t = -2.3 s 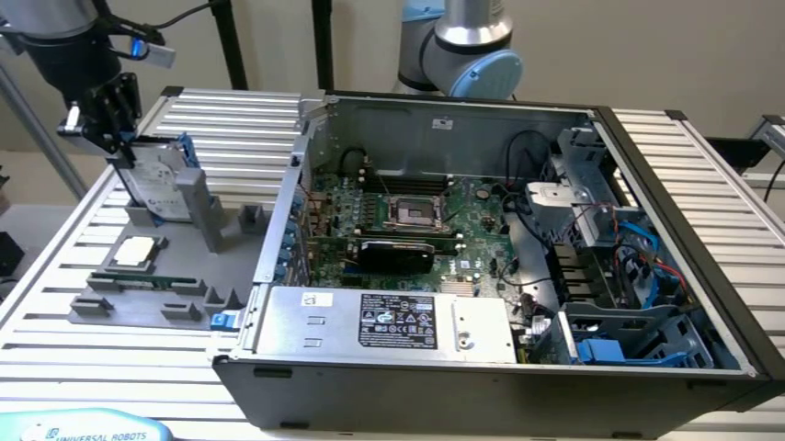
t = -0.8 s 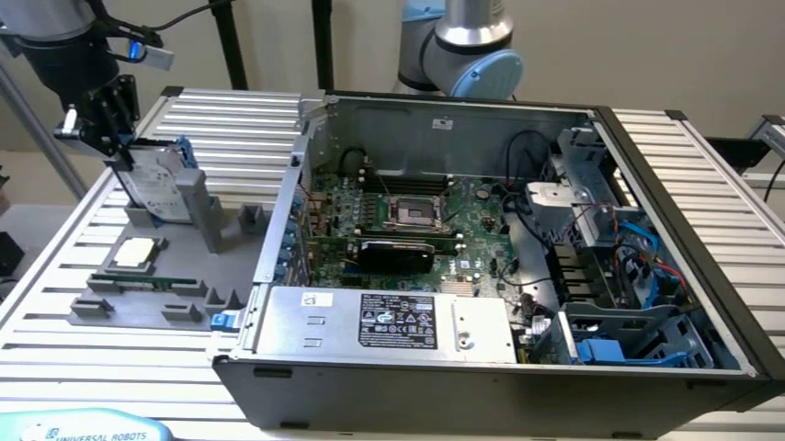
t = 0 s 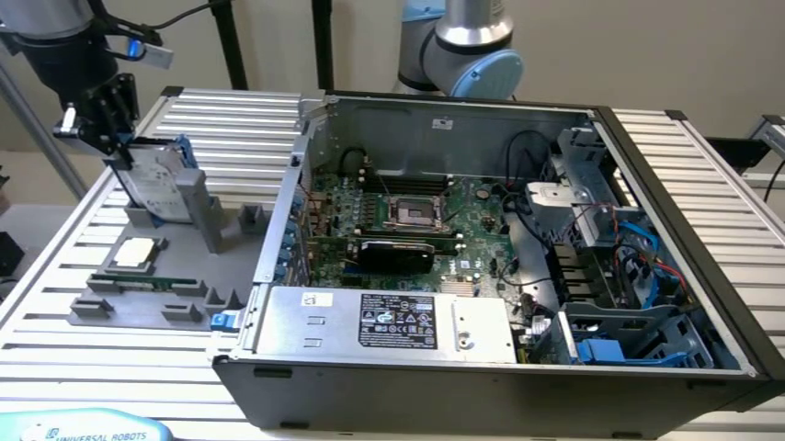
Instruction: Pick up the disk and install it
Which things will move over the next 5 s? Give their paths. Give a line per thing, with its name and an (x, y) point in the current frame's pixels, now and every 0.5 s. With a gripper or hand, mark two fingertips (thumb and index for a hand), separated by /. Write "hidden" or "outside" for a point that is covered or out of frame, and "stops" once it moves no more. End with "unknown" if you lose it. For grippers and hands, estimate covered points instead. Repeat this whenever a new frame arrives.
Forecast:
hard disk in blue caddy: (161, 181) (155, 170) (150, 157) (145, 144) (141, 130) (140, 114) (145, 98) (157, 80) (172, 62) (190, 49) (209, 36)
black two-finger gripper: (121, 167)/(126, 158) (115, 155)/(120, 147) (109, 142)/(113, 134) (101, 127)/(107, 118) (95, 112)/(101, 103) (92, 94)/(98, 85) (95, 75)/(101, 67) (105, 55)/(112, 47) (118, 34)/(124, 27) (140, 23)/(146, 18) (163, 11)/(168, 9)

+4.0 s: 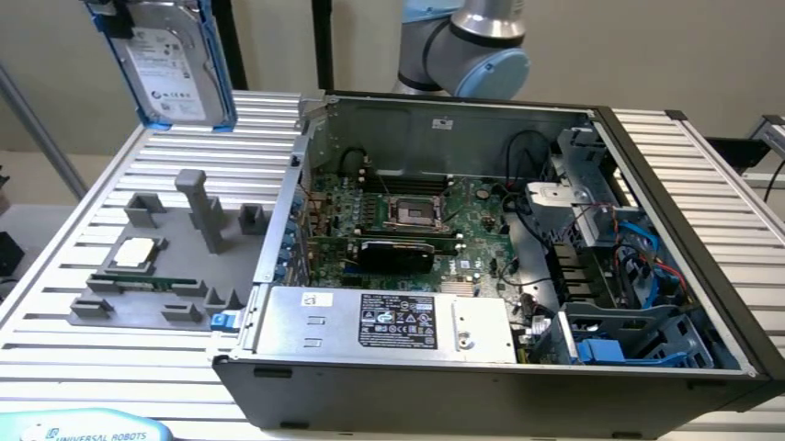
hard disk in blue caddy: (172, 62) (190, 49) (209, 36) (227, 23) (248, 23) (269, 23) (291, 23) (312, 25) (335, 28) (357, 31) (380, 34)
black two-finger gripper: (118, 34)/(124, 27) (140, 23)/(146, 18) (163, 11)/(168, 9) (185, 0)/(190, 0) (210, 0)/(214, 0) (235, 0)/(238, 0) (260, 0)/(263, 0) (285, 0)/(287, 0) (309, 0)/(311, 0) (334, 0)/(335, 0) (354, 0)/(356, 0)

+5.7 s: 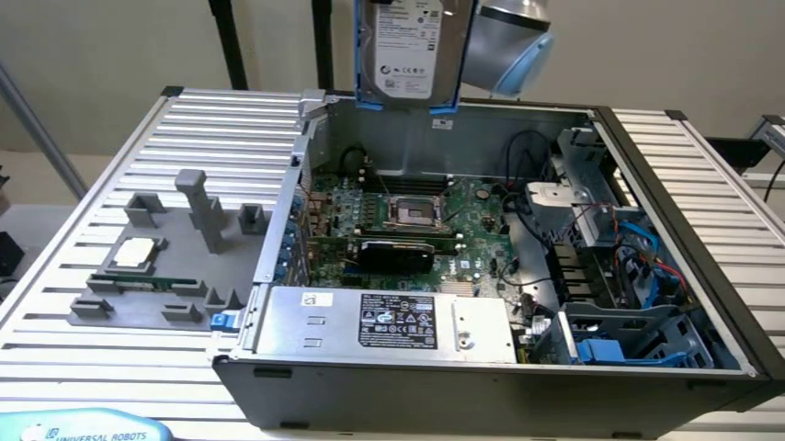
hard disk in blue caddy: (415, 40) (438, 45) (462, 51) (485, 58) (504, 65) (533, 73) (552, 85) (568, 96) (583, 108) (597, 122) (614, 141)
black two-finger gripper: (384, 1)/(385, 0) (407, 6)/(407, 0) (432, 11)/(432, 3) (454, 17)/(454, 9) (473, 27)/(473, 18) (502, 42)/(501, 33) (520, 54)/(518, 44) (533, 67)/(531, 56) (546, 81)/(543, 70) (559, 97)/(556, 85) (575, 115)/(571, 103)
human hand: outside outside outside outside outside outside (708, 345)/(705, 326) (687, 315)/(686, 300) (671, 293)/(672, 281) outside outside

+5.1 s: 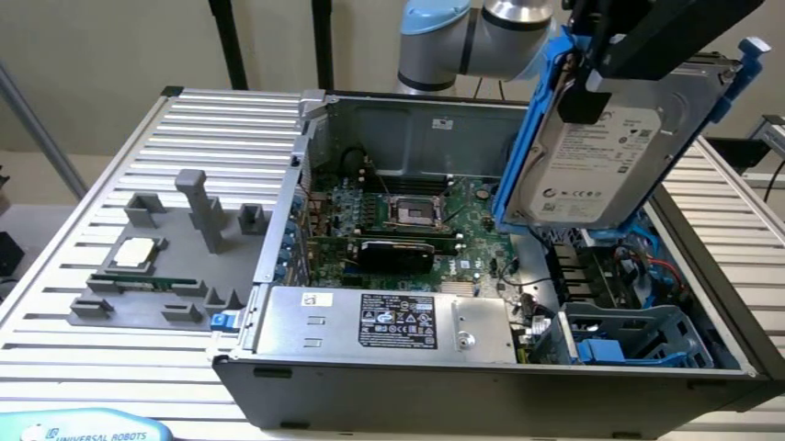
hard disk in blue caddy: (617, 145) (636, 163) (656, 176) (677, 186) (695, 199) (710, 211) (709, 221) (708, 230) (701, 241) (692, 252) (685, 260)
black two-finger gripper: (579, 119)/(574, 107) (597, 142)/(592, 128) (625, 156)/(620, 143) (660, 165)/(653, 152) (686, 180)/(678, 166) (706, 194)/(698, 180) (706, 206)/(697, 192) (704, 218)/(695, 205) (697, 230)/(689, 216) (689, 241)/(681, 228) (682, 251)/(674, 237)

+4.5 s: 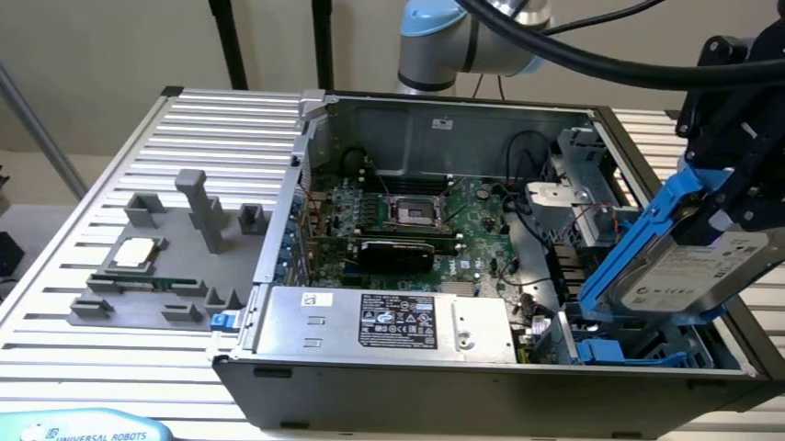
hard disk in blue caddy: (692, 252) (685, 260) (679, 266) (676, 270) (672, 274) (669, 276) (666, 278) (663, 281) (660, 283) (657, 286) (653, 291)
black two-finger gripper: (689, 241)/(681, 228) (682, 251)/(674, 237) (676, 258)/(668, 244) (672, 262)/(665, 248) (669, 266)/(661, 252) (666, 268)/(658, 254) (663, 269)/(656, 256) (660, 271)/(653, 258) (657, 273)/(651, 261) (653, 277)/(647, 264) (648, 281)/(642, 269)

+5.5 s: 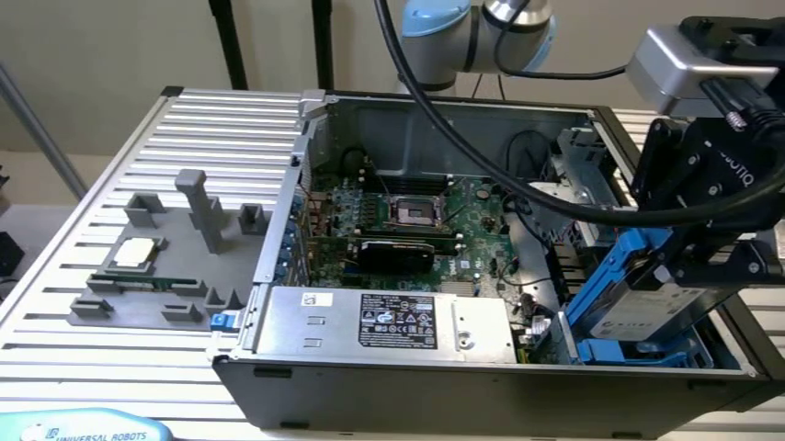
hard disk in blue caddy: (649, 296) (645, 302) (641, 307) (638, 311) (636, 314) (608, 352) stops
black two-finger gripper: (643, 287)/(637, 274) (637, 292)/(631, 280) (633, 297)/(627, 285) (629, 301)/(623, 289) (627, 304)/(621, 291) (629, 310)/(614, 279) (629, 310)/(614, 279) (635, 308)/(620, 277) (640, 305)/(626, 274) (639, 291)/(630, 273) (637, 289)/(631, 277)

